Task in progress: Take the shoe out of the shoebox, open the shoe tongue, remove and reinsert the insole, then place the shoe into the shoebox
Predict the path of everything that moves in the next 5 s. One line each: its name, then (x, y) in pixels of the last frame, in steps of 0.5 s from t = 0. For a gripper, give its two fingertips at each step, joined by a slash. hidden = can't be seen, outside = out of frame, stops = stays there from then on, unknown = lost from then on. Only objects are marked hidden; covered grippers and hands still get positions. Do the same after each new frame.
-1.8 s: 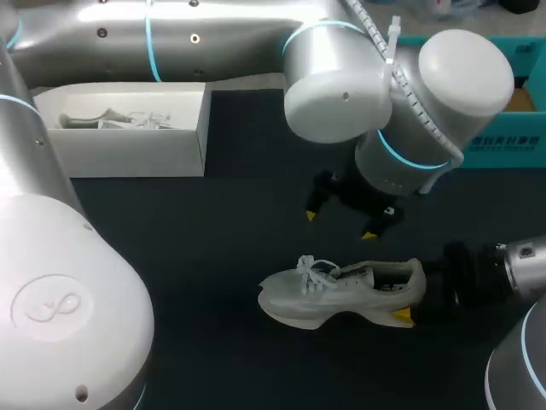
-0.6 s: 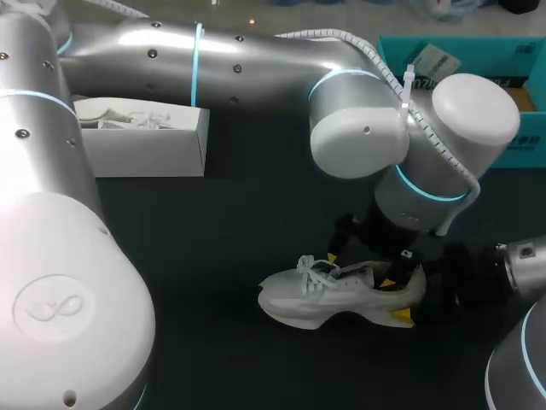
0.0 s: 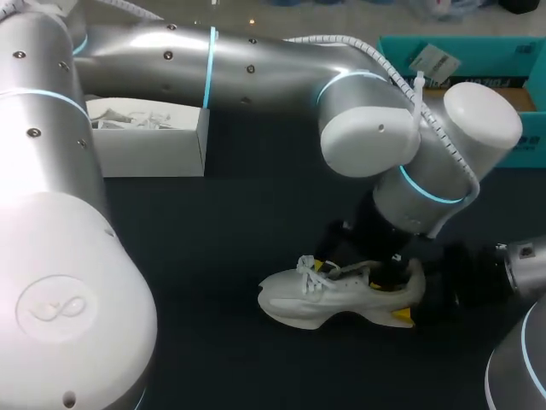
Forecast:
robot's left gripper: (320, 268)/(363, 286) (320, 269)/(345, 276) (331, 267)/(334, 268) (296, 271)/(298, 271) (278, 289)/(280, 289) (268, 294)/(297, 295) (266, 249)/(310, 268) (299, 212)/(333, 248) (335, 203)/(350, 250) (359, 235)/(359, 256) (347, 238)/(347, 238)

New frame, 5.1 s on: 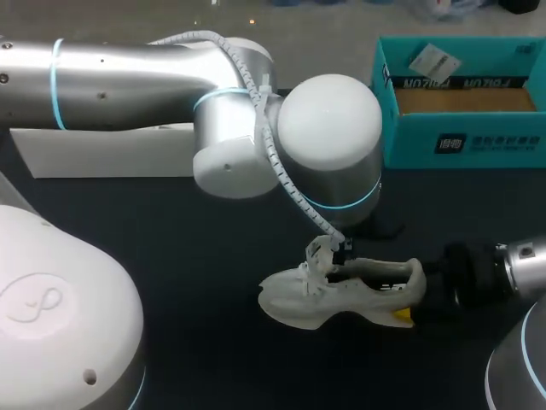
robot's left gripper: (348, 238)/(348, 239) (359, 251)/(358, 252) (364, 246)/(364, 247) (367, 253)/(367, 253) (367, 253)/(367, 254) (367, 271)/(367, 272) (374, 278)/(373, 279) (374, 288)/(374, 288) (372, 298)/(371, 299) (370, 305)/(369, 306) (365, 303)/(365, 304)

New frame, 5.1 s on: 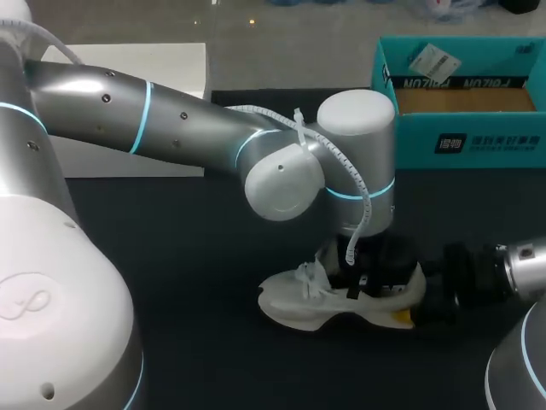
robot's left gripper: (365, 307)/(365, 307) (364, 308)/(363, 312) (363, 303)/(361, 312) (359, 302)/(359, 306) (358, 299)/(358, 299) (358, 284)/(358, 284) (356, 271)/(356, 272) (361, 287)/(361, 288) (367, 301)/(367, 302) (364, 297)/(362, 306) (364, 297)/(362, 307)

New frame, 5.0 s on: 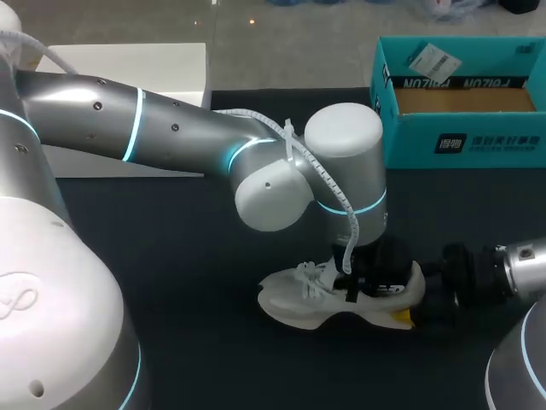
blue and black insole: (343, 295) (343, 295) (343, 293) (342, 291) (343, 286) (347, 280) (355, 272) (365, 273) stops
robot's left gripper: (364, 297)/(362, 307) (361, 299)/(359, 307) (361, 298)/(361, 299) (356, 291)/(356, 293) (355, 274)/(355, 275) (354, 264)/(355, 265) (359, 257)/(359, 258) (367, 258)/(367, 269) (368, 244)/(369, 283) (372, 253)/(371, 283) (378, 259)/(378, 279)

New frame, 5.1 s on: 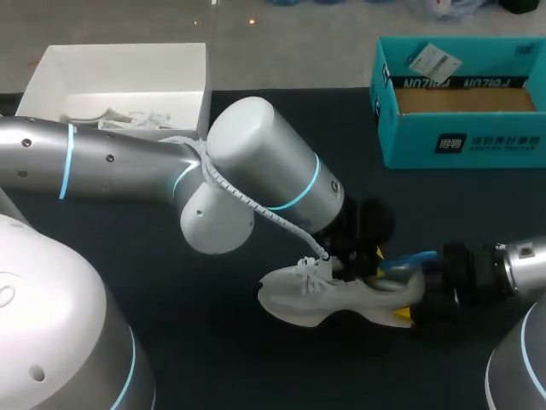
blue and black insole: (369, 270) (376, 259) (384, 238) (383, 219) (380, 205) (379, 195) (374, 193) (370, 192) (370, 197) (366, 223) (359, 234)
robot's left gripper: (379, 263)/(379, 276) (388, 256)/(388, 259) (404, 227)/(404, 230) (390, 212)/(389, 215) (389, 183)/(390, 186) (378, 181)/(378, 184) (365, 179)/(365, 182) (364, 179)/(364, 182) (368, 177)/(367, 179) (362, 198)/(361, 199) (361, 208)/(360, 209)

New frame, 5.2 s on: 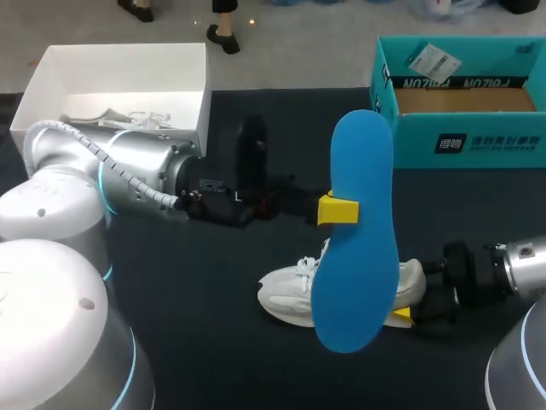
blue and black insole: (357, 235) (355, 230) (353, 224) (358, 225) stops
robot's right gripper: (394, 314)/(394, 282) (394, 314)/(394, 282) (393, 314)/(394, 282) (394, 314)/(394, 282) (393, 314)/(394, 282) (395, 314)/(398, 275) (412, 297)/(417, 256) (428, 288)/(427, 246) (419, 287)/(420, 245) stops

